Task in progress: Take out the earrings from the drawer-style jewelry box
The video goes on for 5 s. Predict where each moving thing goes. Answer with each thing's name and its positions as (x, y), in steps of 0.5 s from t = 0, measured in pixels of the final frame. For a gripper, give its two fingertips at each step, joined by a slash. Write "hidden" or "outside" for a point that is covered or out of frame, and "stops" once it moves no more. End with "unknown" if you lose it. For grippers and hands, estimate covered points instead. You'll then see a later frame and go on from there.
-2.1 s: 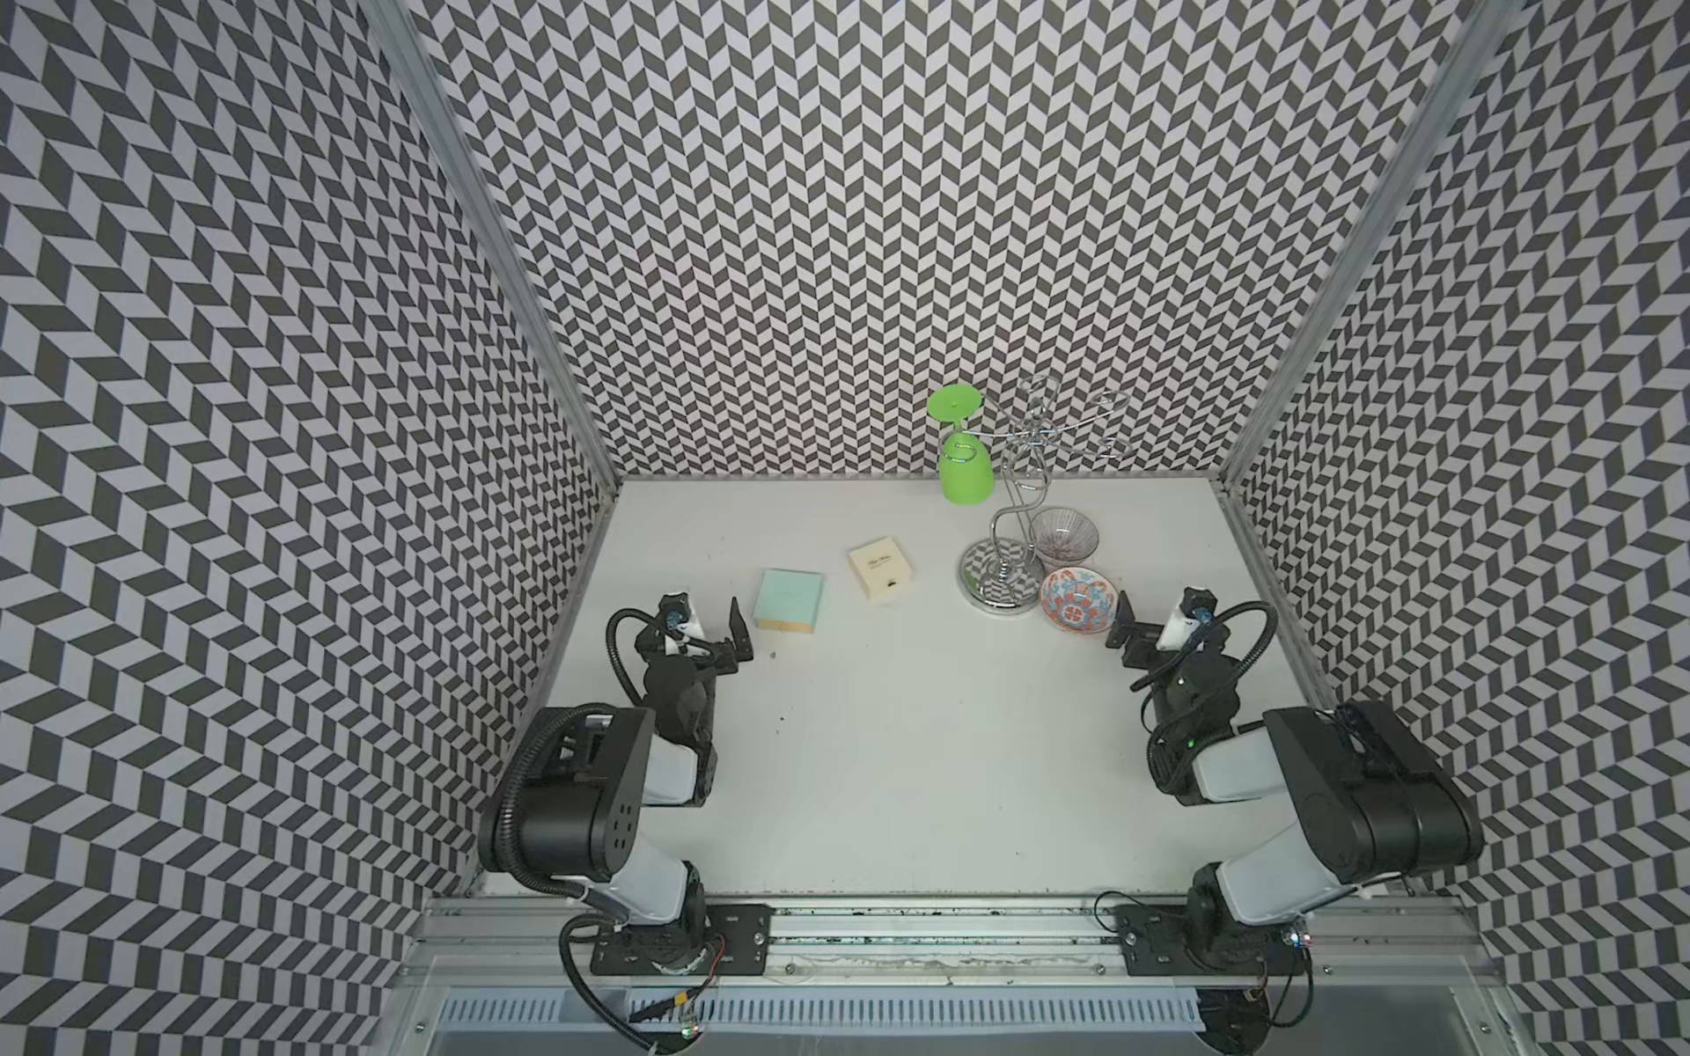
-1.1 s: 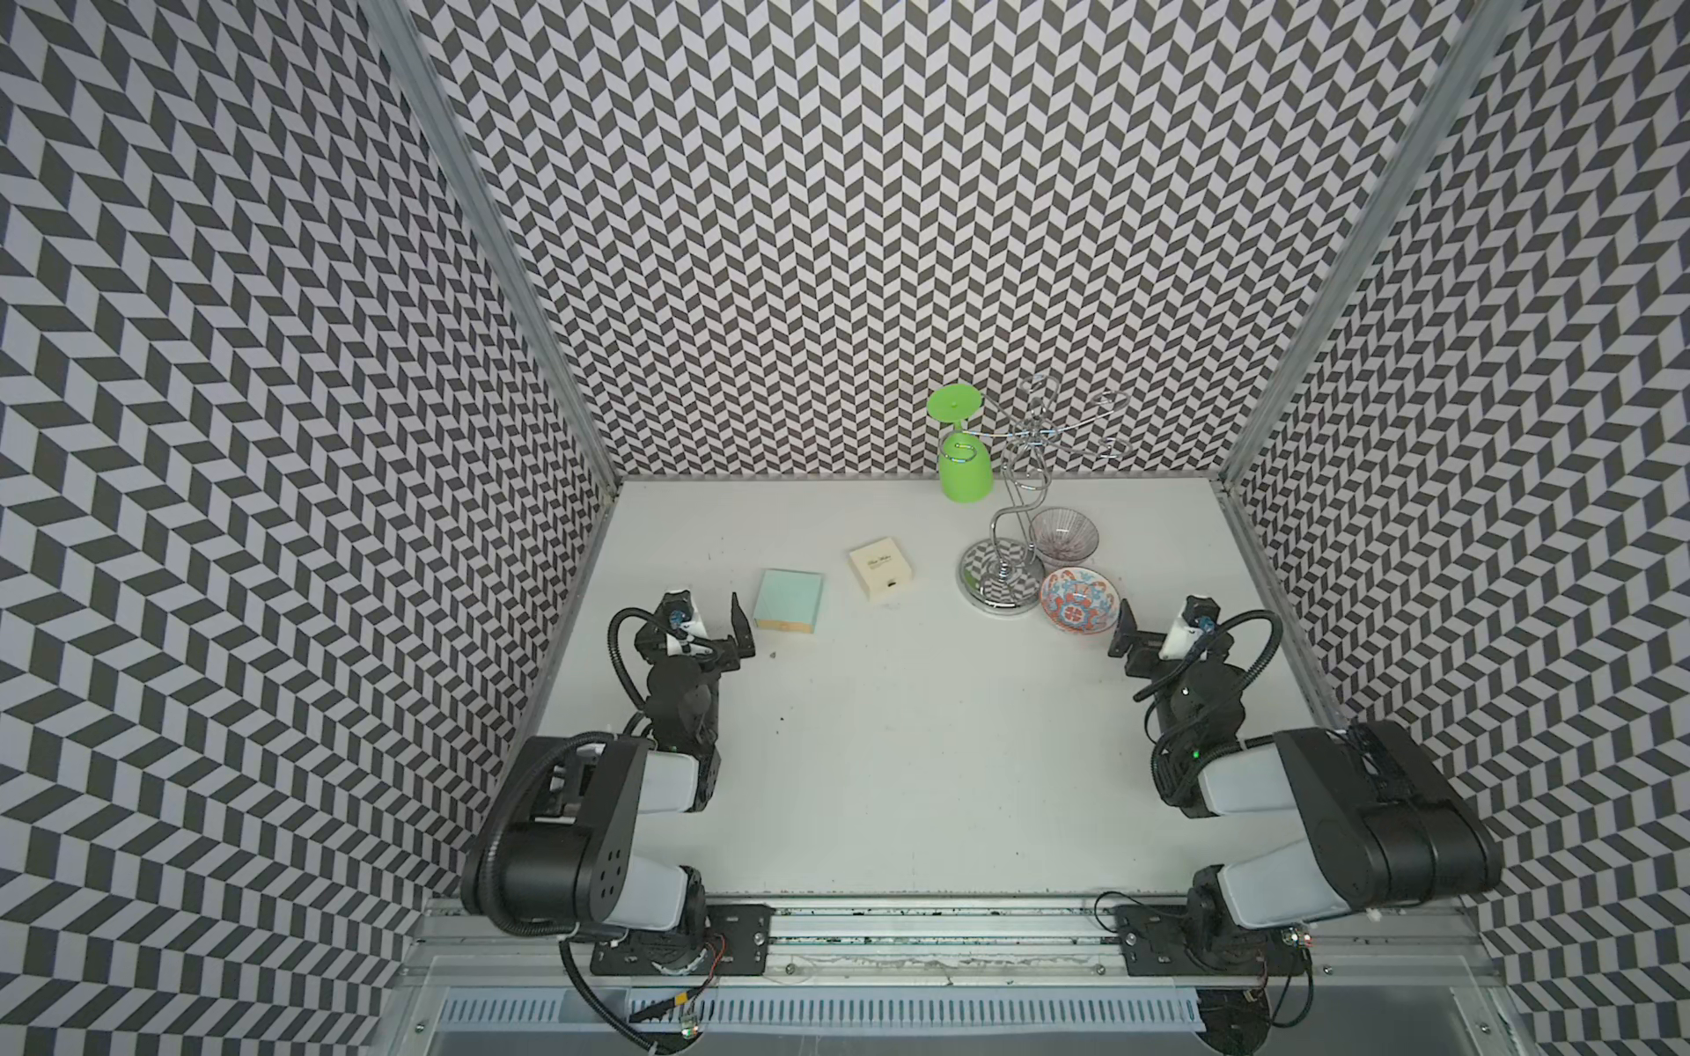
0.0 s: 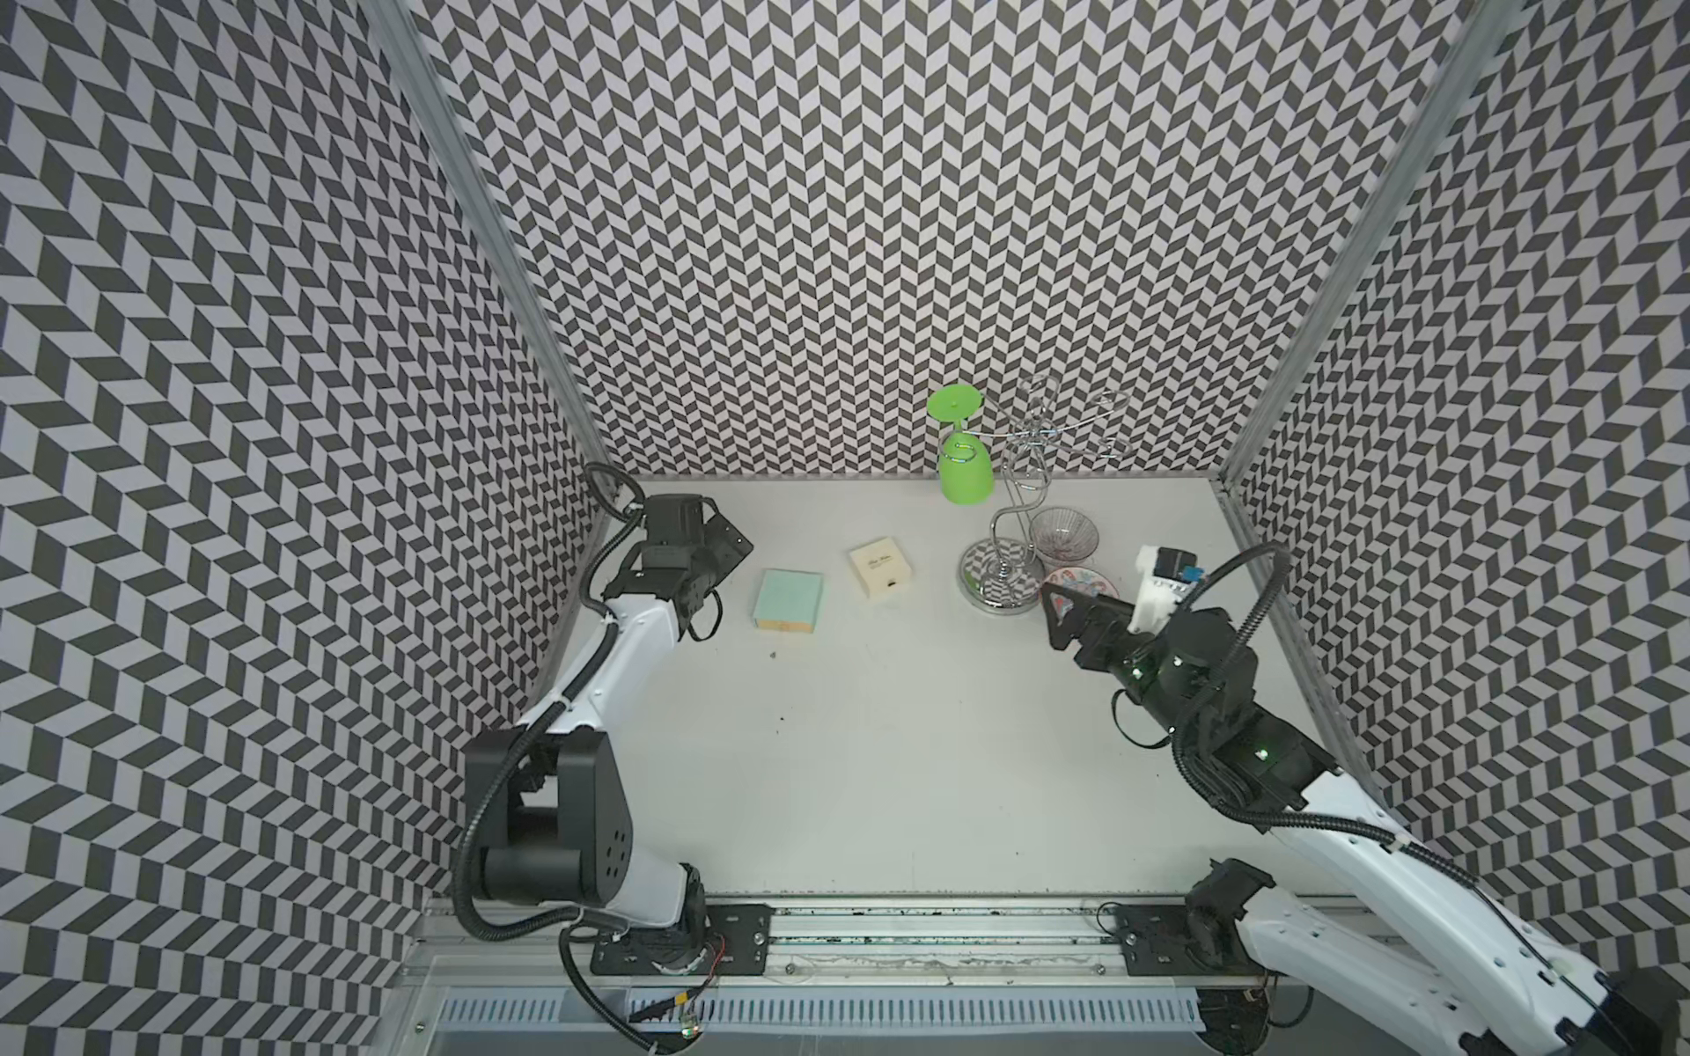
mint green drawer-style jewelry box: (787, 599) (787, 599) (787, 599) (798, 617) (827, 660) (856, 698) (885, 715) stops
robot's left gripper: (693, 574)/(733, 533) (741, 583)/(771, 553) (745, 584)/(774, 558) (761, 607)/(789, 582) (784, 658)/(807, 627) (822, 702)/(841, 670) (831, 707)/(855, 669) (828, 712)/(865, 689) (843, 727)/(873, 707) stops
robot's right gripper: (1043, 587)/(1093, 598) (938, 673)/(984, 664) (926, 682)/(971, 671) (926, 683)/(972, 671) (936, 703)/(981, 691) (942, 753)/(983, 734) (942, 786)/(970, 770) (928, 810)/(950, 800) (908, 782)/(928, 775) (899, 773)/(917, 767) (885, 756)/(900, 752)

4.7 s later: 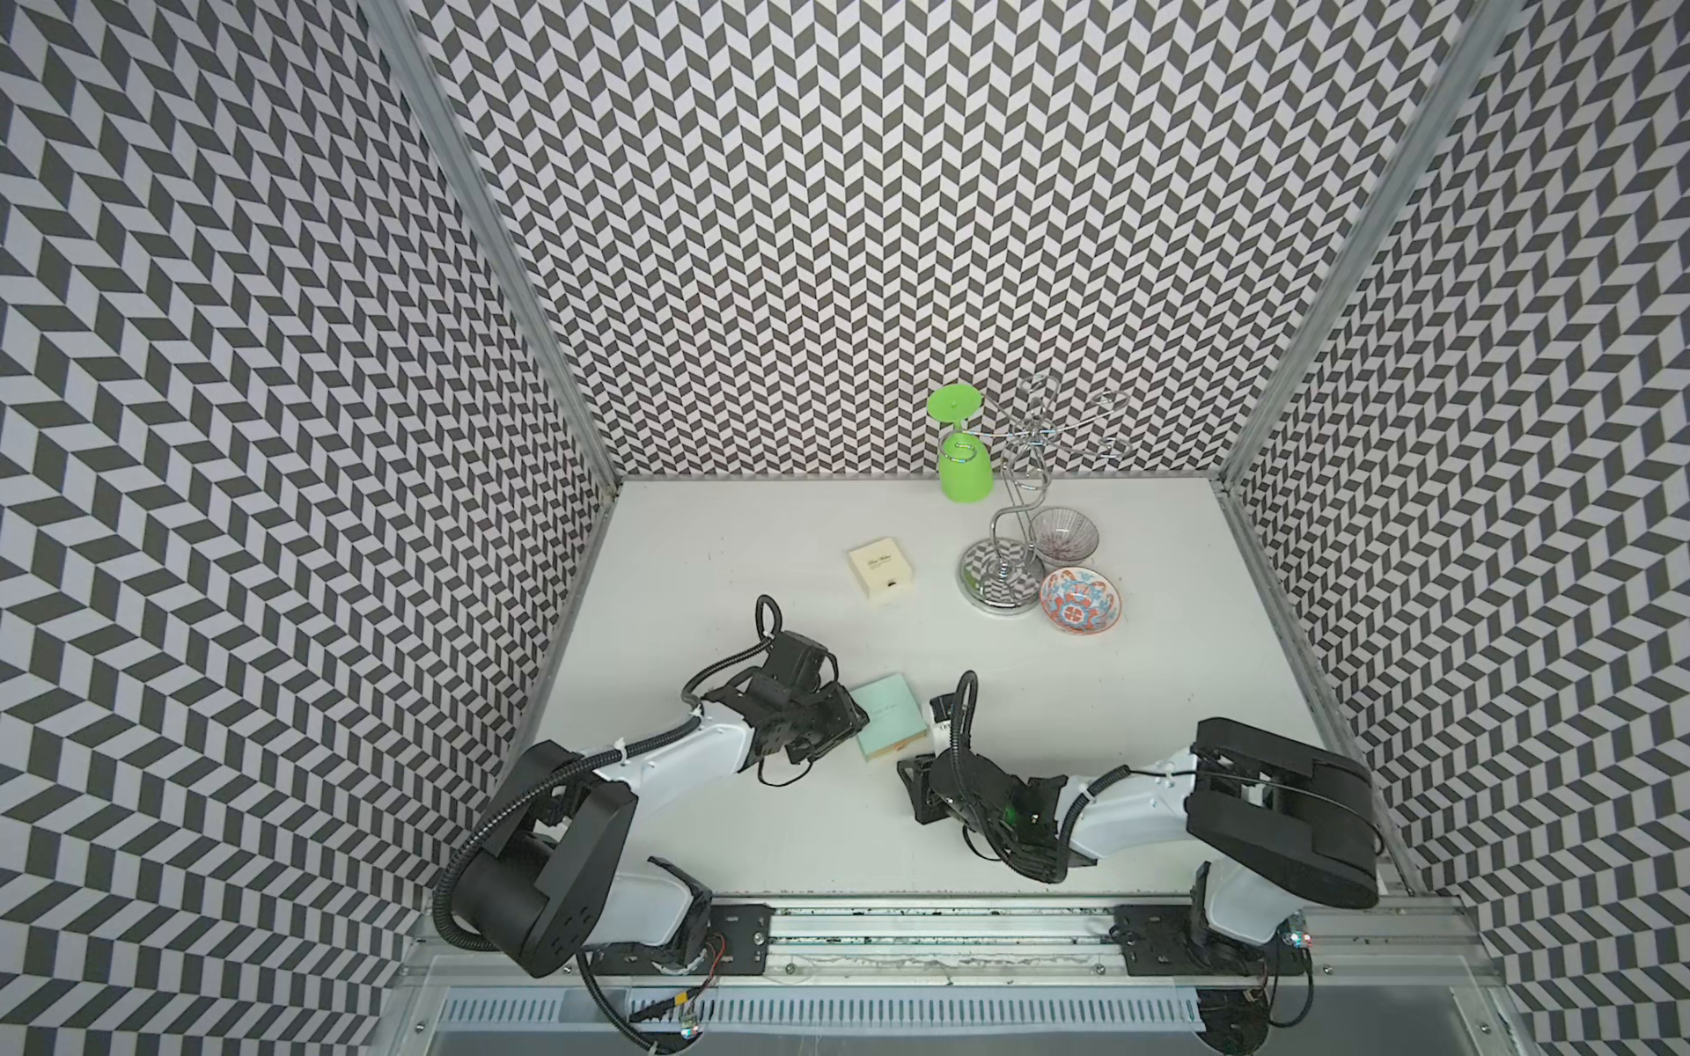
robot's right gripper: (897, 767)/(915, 762) (882, 753)/(896, 750) (891, 755)/(910, 752) (887, 743)/(906, 741) (890, 738)/(912, 737) (894, 734)/(913, 733) (906, 734)/(908, 734) (912, 751)/(928, 750) (893, 754)/(907, 756) (895, 739)/(906, 744) (896, 733)/(904, 738)

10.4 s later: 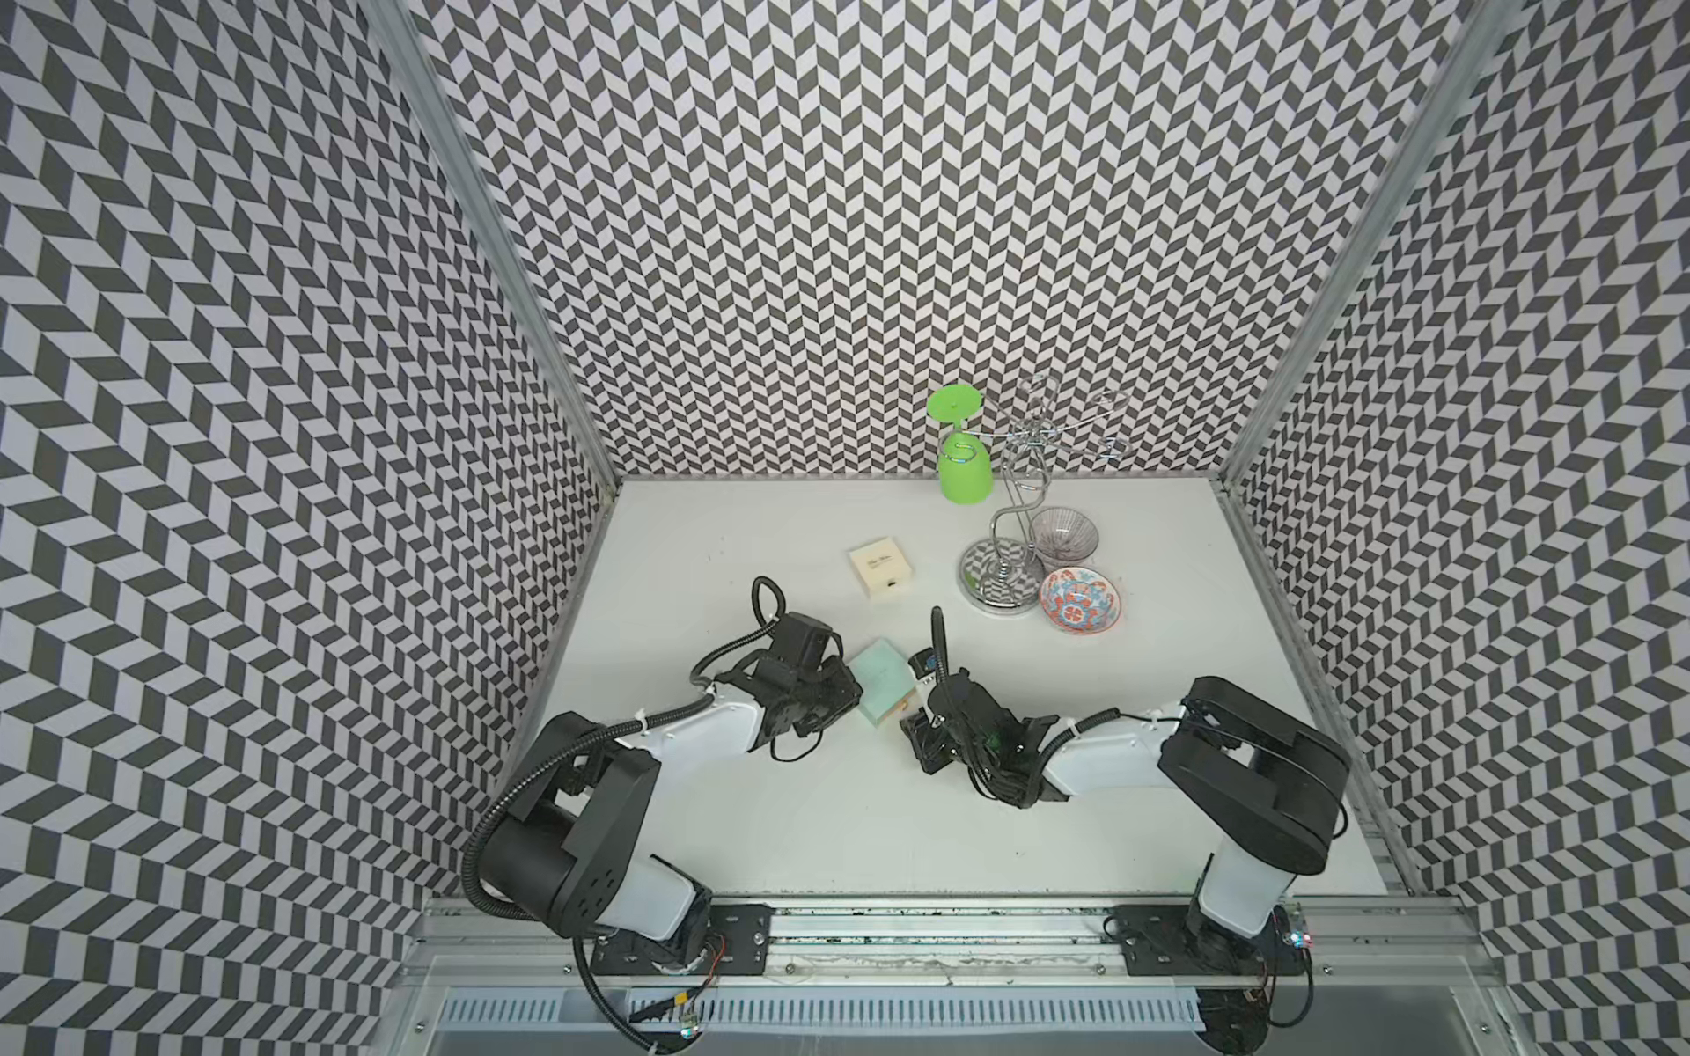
robot's right gripper: (902, 724)/(920, 713) (895, 712)/(908, 703) (901, 704)/(904, 701) (900, 704)/(901, 703) (900, 707)/(901, 706) (906, 716)/(907, 715) (916, 729)/(917, 729) (923, 740)/(925, 740) (928, 747)/(929, 746) (928, 747)/(930, 746) (940, 763)/(961, 750)

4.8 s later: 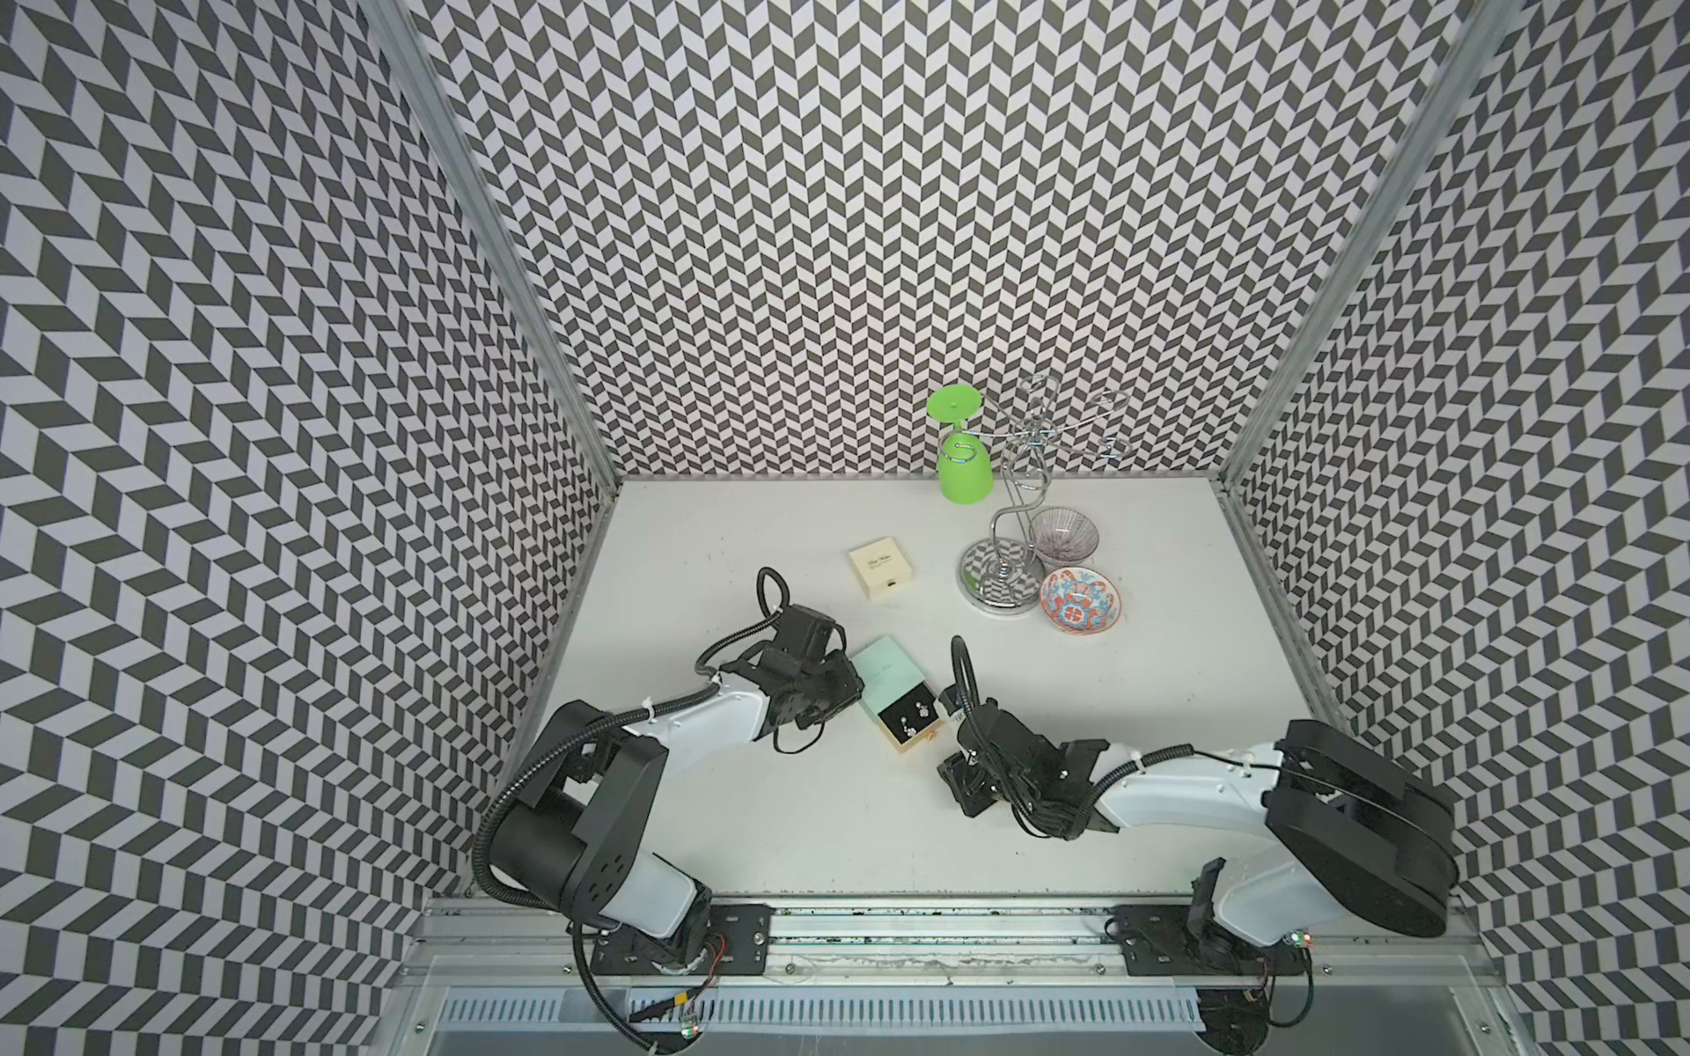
robot's right gripper: (939, 772)/(957, 760) (883, 690)/(909, 681) (900, 728)/(923, 722) (896, 715)/(911, 711) (897, 717)/(906, 715) (900, 716)/(903, 715) (900, 711)/(904, 710) (944, 710)/(948, 710) (1039, 783)/(1044, 783) (1034, 794)/(1042, 794) (1032, 796)/(1043, 797)

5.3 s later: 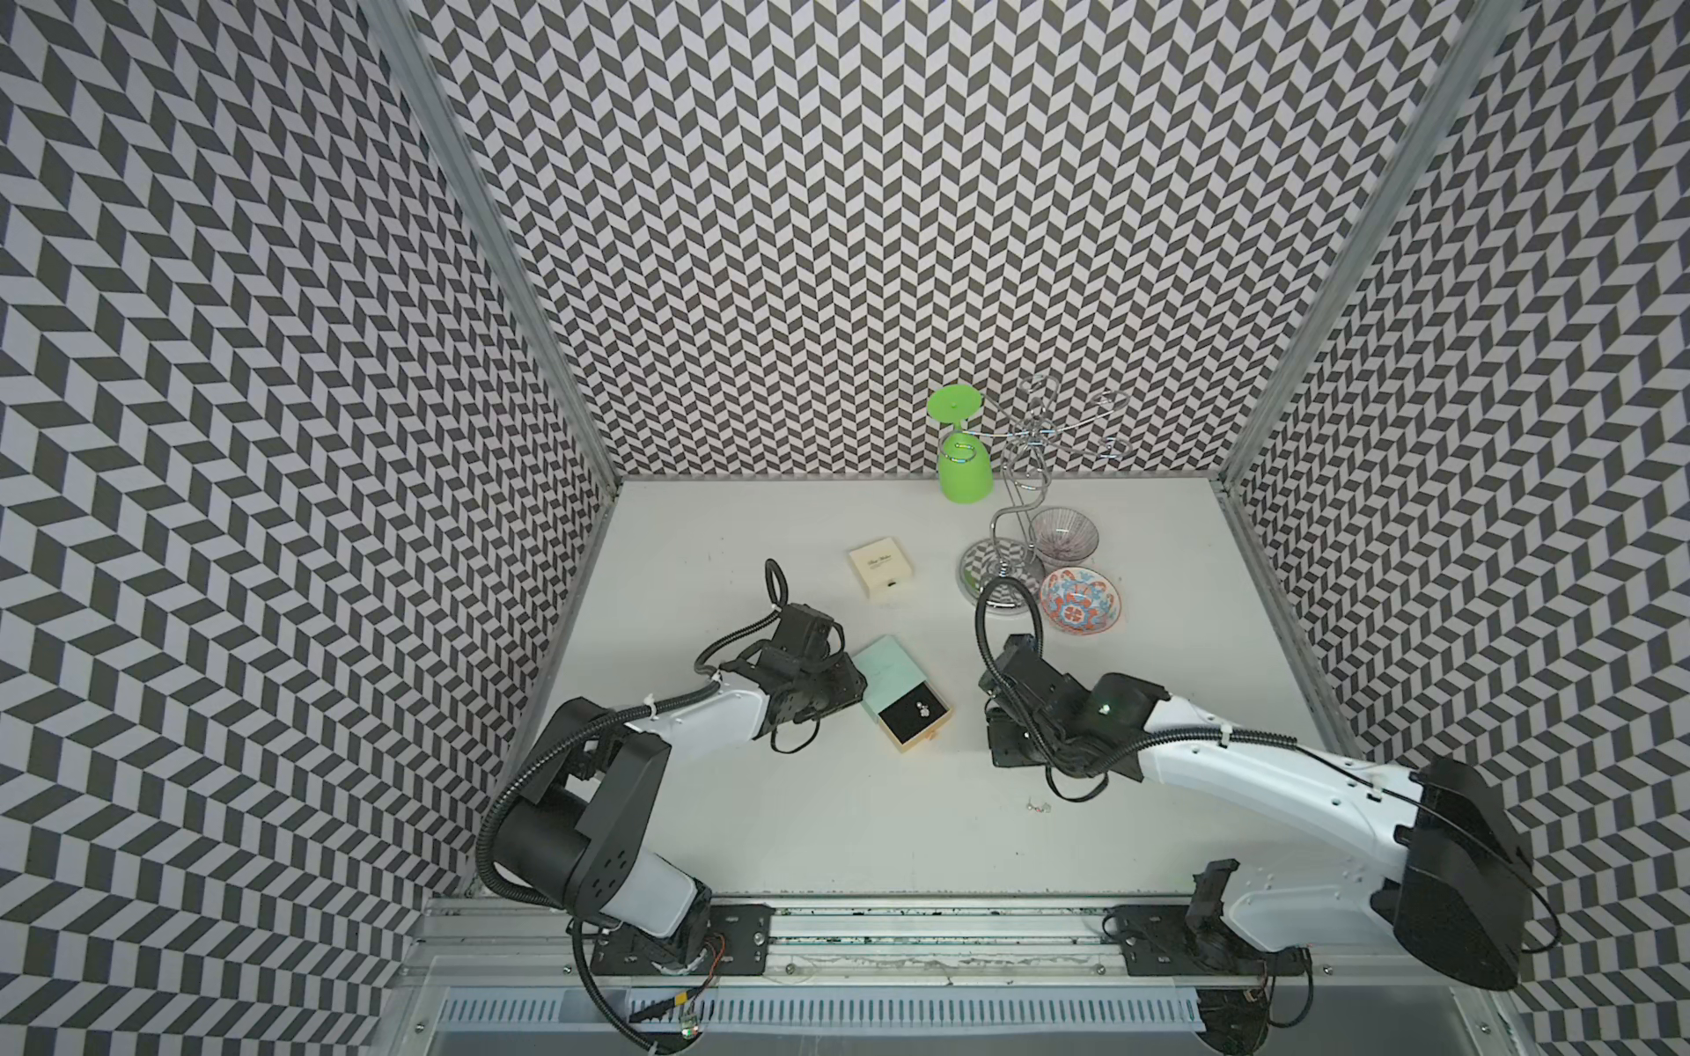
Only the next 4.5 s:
robot's right gripper: (996, 738)/(1010, 737) (914, 708)/(927, 705) (909, 710)/(921, 703) (914, 706)/(924, 700) (915, 705)/(920, 702) (914, 703)/(919, 701) (916, 699)/(921, 697) (953, 705)/(959, 703) (1048, 775)/(1055, 775) (1063, 806)/(1070, 807)

